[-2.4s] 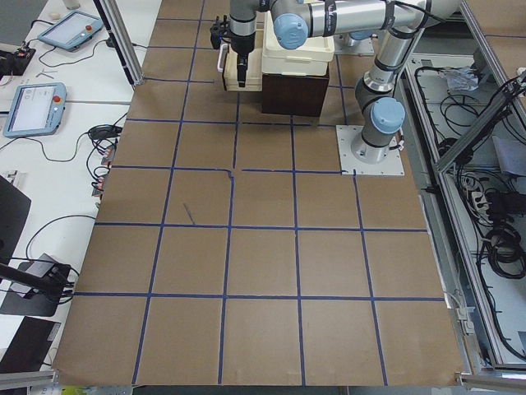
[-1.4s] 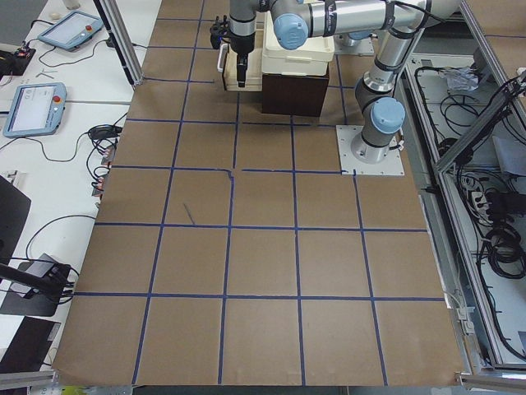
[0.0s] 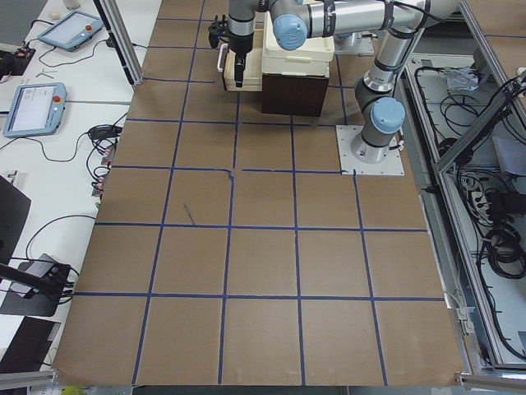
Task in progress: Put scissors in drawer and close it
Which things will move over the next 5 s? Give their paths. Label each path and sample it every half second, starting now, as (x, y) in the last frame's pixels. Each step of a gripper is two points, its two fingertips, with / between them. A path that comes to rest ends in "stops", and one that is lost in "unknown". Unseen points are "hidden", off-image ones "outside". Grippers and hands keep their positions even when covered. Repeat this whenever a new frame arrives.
robot's right gripper: (254, 6)/(239, 4) (253, 17)/(238, 15) (254, 19)/(239, 18) (251, 20)/(242, 19) (247, 18)/(242, 18) (236, 8)/(231, 6) (232, 0)/outside (239, 12)/(233, 10) (247, 39)/(241, 38) (248, 45)/(242, 45) (250, 48)/(244, 48)

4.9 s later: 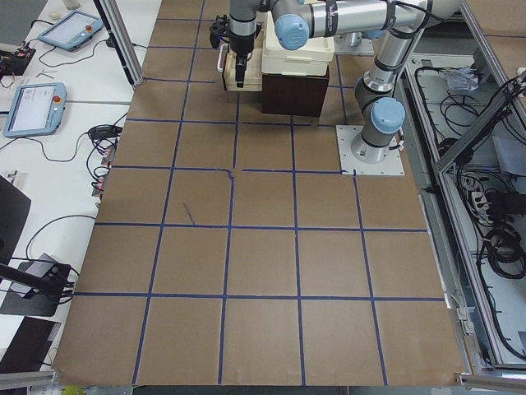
robot's left gripper: (240, 87)/(242, 70) (240, 87)/(242, 70) (240, 87)/(242, 70) (240, 87)/(242, 70) (241, 88)/(243, 71) (241, 88)/(243, 71) (241, 88)/(243, 71) (238, 89)/(240, 71) (232, 92)/(234, 75) (213, 87)/(215, 69) (198, 88)/(200, 70)
robot's right gripper: (250, 47)/(243, 47) (254, 49)/(243, 48) (248, 34)/(233, 31) outside outside outside outside outside stops

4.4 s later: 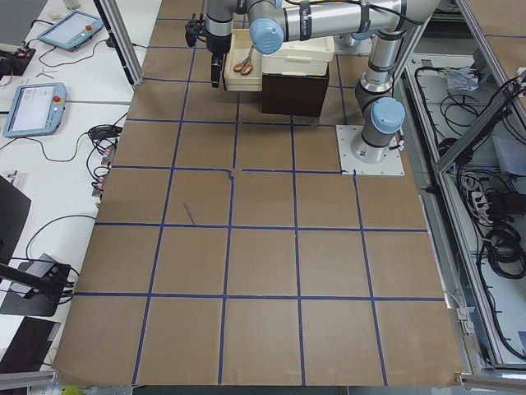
orange-handled scissors: (245, 63) (245, 63) (245, 63) (245, 63) (245, 63) (246, 63) (248, 63) (251, 63) (254, 63) (258, 63) (262, 63)
wooden drawer with white handle: (243, 61) (243, 61) (243, 61) (243, 61) (243, 61) (244, 61) (247, 61) (250, 61) (253, 61) (257, 61) (262, 61)
robot's left gripper: (216, 87)/(218, 70) (199, 87)/(201, 69) (203, 91)/(204, 74) (211, 92)/(211, 75) (217, 92)/(217, 75) (221, 91)/(220, 75) (225, 91)/(224, 74) (230, 92)/(229, 75) (234, 92)/(232, 76) (238, 92)/(236, 76) (243, 92)/(241, 76)

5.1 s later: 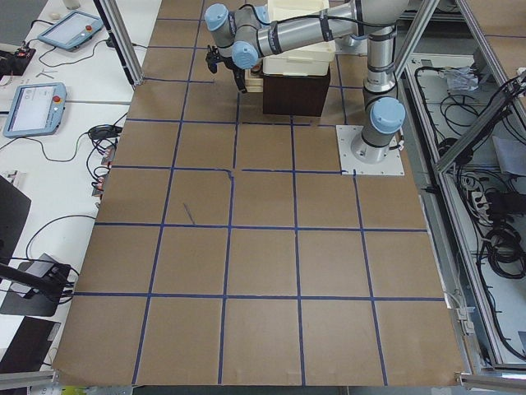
wooden drawer with white handle: (263, 61) (268, 61) (273, 62) (275, 62) stops
robot's left gripper: (245, 92)/(242, 77) (251, 94)/(248, 78) (256, 94)/(252, 79) (261, 93)/(257, 79) (265, 93)/(261, 79) (261, 92)/(257, 77) (240, 89)/(237, 73) (218, 85)/(218, 68) (223, 88)/(224, 72) (228, 87)/(229, 71) (231, 86)/(231, 70)

